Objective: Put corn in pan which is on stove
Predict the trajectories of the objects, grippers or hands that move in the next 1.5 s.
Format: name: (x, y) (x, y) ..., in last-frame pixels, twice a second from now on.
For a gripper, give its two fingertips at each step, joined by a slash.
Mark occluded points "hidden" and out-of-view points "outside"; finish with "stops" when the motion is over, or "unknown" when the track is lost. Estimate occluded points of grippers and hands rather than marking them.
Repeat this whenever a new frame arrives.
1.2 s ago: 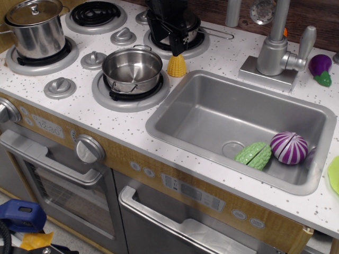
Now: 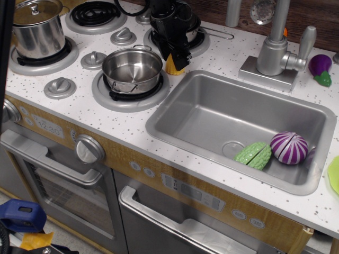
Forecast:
yellow toy corn: (175, 63) (169, 51) (154, 47) (137, 46)
black robot gripper: (166, 59)/(179, 70) (160, 47)/(173, 57) (145, 44)/(158, 53) (128, 42)/(140, 52)

